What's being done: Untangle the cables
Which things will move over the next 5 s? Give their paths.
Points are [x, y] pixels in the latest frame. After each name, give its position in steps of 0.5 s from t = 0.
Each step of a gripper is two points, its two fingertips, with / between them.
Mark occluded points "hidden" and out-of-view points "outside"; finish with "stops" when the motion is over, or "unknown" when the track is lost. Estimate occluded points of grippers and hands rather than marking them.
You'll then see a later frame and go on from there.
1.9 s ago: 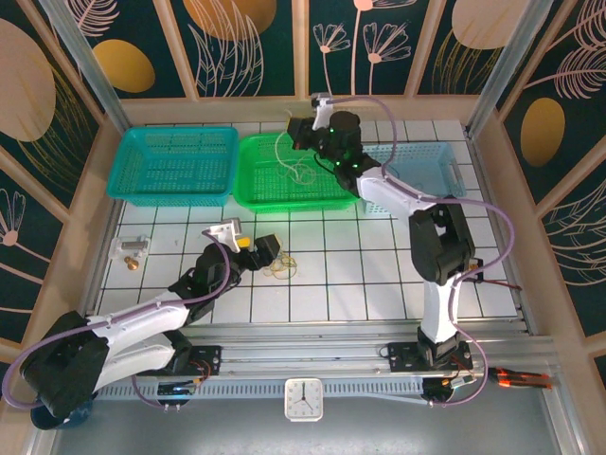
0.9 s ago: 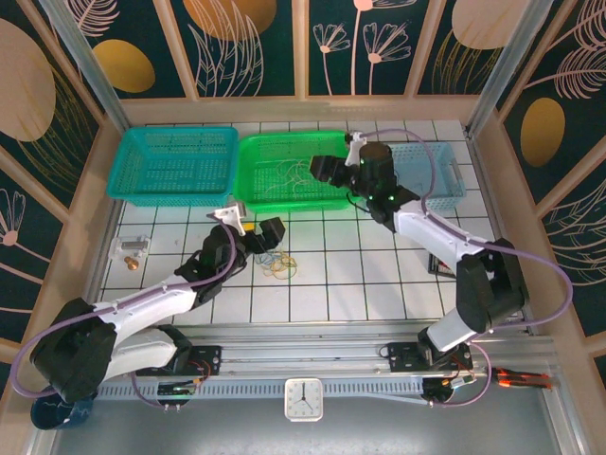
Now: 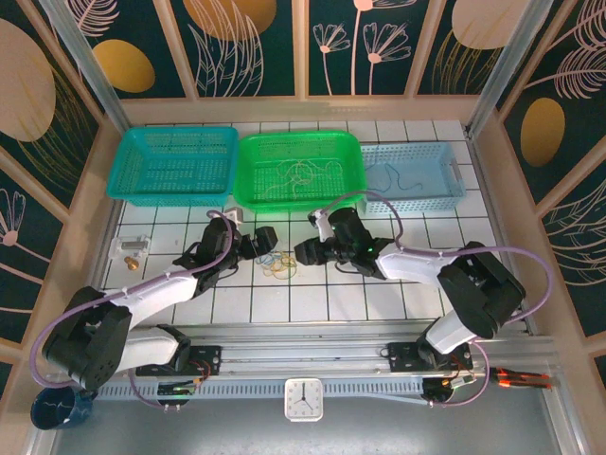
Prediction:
yellow cable: [283, 265] [283, 265] [283, 265] [284, 264] [286, 260] [292, 254] stops
yellow cable: [283, 267] [283, 267] [283, 267] [284, 267] [285, 264] [291, 259] [296, 257] [295, 259] stops
yellow cable: [280, 267] [280, 267] [280, 267] [282, 267] [283, 264] [288, 260] [294, 258] stops
white cable: [273, 261] [273, 261] [273, 261] [273, 261] [275, 260] [280, 257] stops
robot's left gripper: [247, 241]/[272, 233] [249, 241]/[275, 233] [251, 240]/[276, 232] [252, 240]/[276, 232] [253, 243]/[277, 234] [254, 250]/[279, 242] [255, 249]/[279, 242] [260, 240]/[282, 231] [275, 228]/[288, 216] [290, 236]/[302, 224] [294, 235]/[305, 222]
robot's right gripper: [295, 251]/[305, 247] [290, 266]/[298, 262] [288, 264]/[294, 261] [288, 261]/[289, 261] [288, 251]/[288, 251] [294, 247]/[294, 247] [300, 241]/[300, 241] stops

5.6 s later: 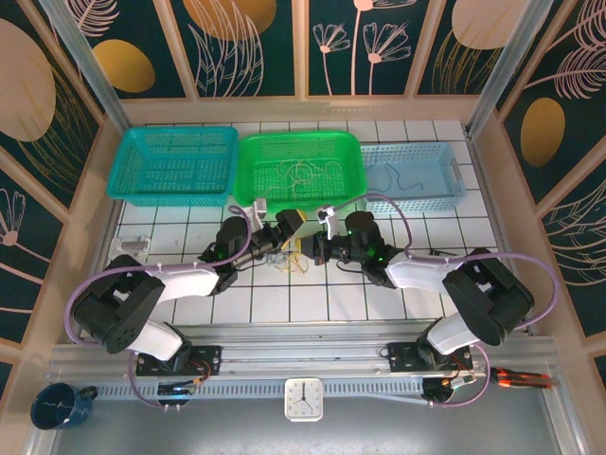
yellow cable: [296, 254] [296, 254] [296, 254] [296, 252] [295, 253] [294, 254] [294, 254] [293, 253] [293, 232] [291, 215] [290, 206]
yellow cable: [295, 262] [295, 262] [295, 261] [295, 260] [294, 261] [294, 261] [294, 262] [293, 261] [294, 249] [294, 242] [295, 241]
white cable: [284, 257] [284, 257] [284, 257] [284, 257] [284, 257] [283, 257] [283, 257] [283, 257] [282, 250] [281, 245] [281, 245]
robot's left gripper: [294, 231]/[305, 217] [293, 229]/[303, 216] [292, 234]/[301, 219] [298, 239]/[306, 224] [297, 233]/[304, 220] [292, 227]/[297, 219] [291, 223]/[292, 221] [291, 221]/[291, 221] [294, 199]/[294, 199] [287, 176]/[287, 176] [282, 168]/[282, 168]

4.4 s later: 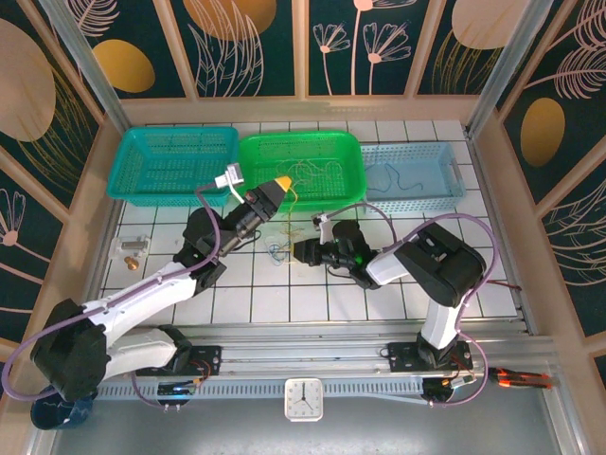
yellow cable: [291, 217] [290, 206] [289, 209] [290, 212] [290, 212] [284, 186] hidden [188, 169] stops
robot's left gripper: [288, 179]/[288, 179] [281, 167]/[281, 167] [282, 171]/[282, 171] [284, 175]/[284, 175] [283, 175]/[283, 175] [276, 158]/[276, 158] [211, 120]/[211, 120] [175, 115]/[175, 115] [176, 131]/[187, 123] [160, 123]/[185, 106] [170, 143]/[191, 126]
robot's right gripper: [292, 247]/[296, 246] [293, 250]/[298, 249] [300, 241]/[310, 236] [283, 221]/[298, 211] [273, 220]/[279, 216] [287, 258]/[297, 254] [283, 248]/[297, 242] [291, 238]/[305, 232] [305, 232]/[319, 228] [311, 228]/[325, 225] [309, 229]/[324, 227]

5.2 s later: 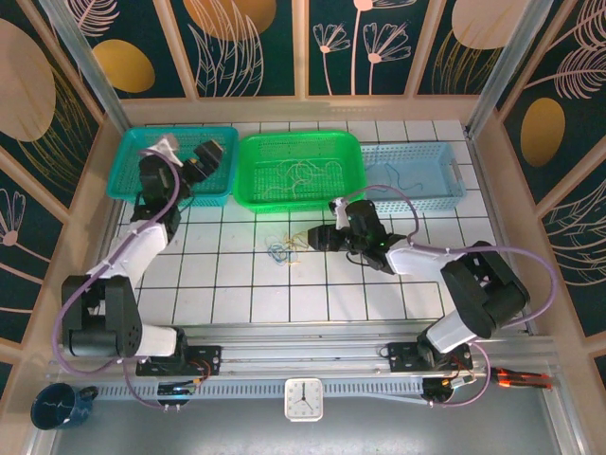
yellow cable: [294, 252] [294, 249] [295, 246] [295, 244] [296, 245] [296, 246] [296, 246] [296, 246] [300, 243] [304, 241] [304, 250]
blue cable: [277, 252] [277, 251] [277, 250] [277, 249] [278, 249] [278, 249] [279, 249] [279, 249] [287, 242] [294, 235] [294, 238]
white cable: [282, 246] [282, 245] [282, 244] [282, 243] [283, 243] [283, 243] [283, 243] [284, 243] [291, 239] [297, 235] [298, 241]
robot's left gripper: [195, 160]/[214, 145] [233, 194]/[252, 180] [235, 198]/[252, 183] [244, 206]/[261, 192] [263, 217]/[280, 205] [284, 231]/[292, 228] [290, 230]/[295, 229] [293, 231]/[296, 230] [296, 225]/[296, 225] [296, 208]/[296, 208] [296, 196]/[296, 196]
robot's right gripper: [309, 234]/[323, 232] [305, 238]/[318, 234] [305, 242]/[309, 240] [309, 228]/[309, 228] [309, 233]/[310, 233] [309, 234]/[309, 234] [309, 234]/[309, 234] [309, 235]/[309, 235] [310, 239]/[311, 239] [308, 242]/[309, 242] [311, 246]/[319, 244]

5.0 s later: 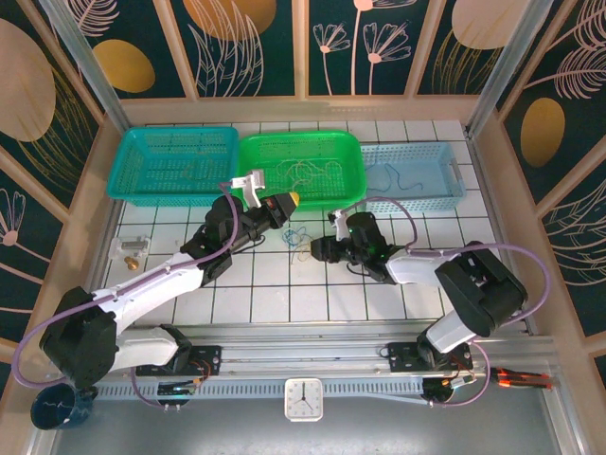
yellow cable: [306, 246] [306, 246] [309, 247] [313, 248] [313, 248] [313, 248] [313, 246] [310, 240] [307, 239] [307, 237] [305, 210]
blue cable: [294, 238] [294, 238] [295, 238] [297, 238] [298, 239] [298, 239] [298, 239] [297, 241] [294, 248] [296, 254] [295, 256]
white cable: [298, 241] [298, 241] [300, 242] [303, 243] [304, 244] [304, 244] [304, 244] [304, 244] [301, 248] [301, 252] [300, 256]
robot's left gripper: [296, 196]/[296, 196] [282, 214]/[298, 210] [278, 233]/[295, 231] [290, 256]/[298, 257] [288, 255]/[298, 257] [290, 258]/[293, 259] [295, 247]/[295, 247] [306, 223]/[306, 223] [311, 214]/[311, 214] [314, 208]/[314, 208] [312, 188]/[312, 188]
robot's right gripper: [311, 246]/[319, 244] [310, 245]/[319, 243] [310, 244]/[320, 242] [320, 237]/[330, 236] [320, 236]/[330, 235] [320, 236]/[330, 235] [320, 232]/[329, 232] [314, 225]/[325, 222] [303, 232]/[313, 227] [298, 235]/[308, 229] [302, 242]/[306, 241]

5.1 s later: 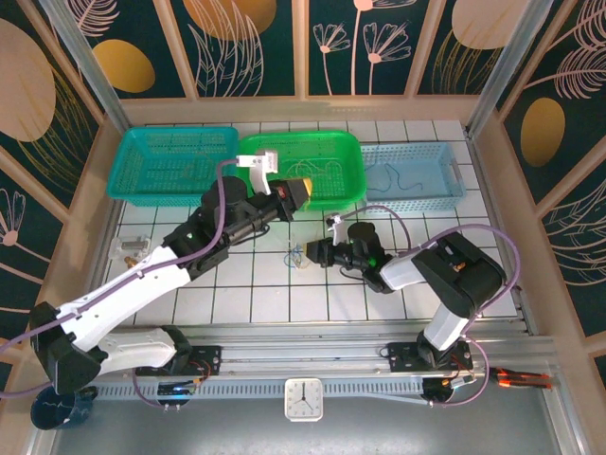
yellow cable: [305, 204] [273, 147] [199, 147] [194, 168] stops
robot's left gripper: [308, 181]/[308, 181] [258, 141]/[258, 141] [182, 127]/[182, 127] [164, 147]/[177, 139] [149, 142]/[180, 128] [168, 167]/[193, 152] [248, 206]/[270, 201] [285, 238]/[302, 238] [293, 240]/[303, 241] stops
robot's right gripper: [304, 246]/[308, 245] [305, 249]/[312, 248] [307, 242]/[318, 239] [312, 240]/[325, 236] [314, 240]/[326, 237] [313, 245]/[325, 242] [310, 243]/[321, 240] [330, 226]/[342, 226] [365, 202]/[377, 205] [343, 214]/[354, 215] [323, 234]/[333, 235]

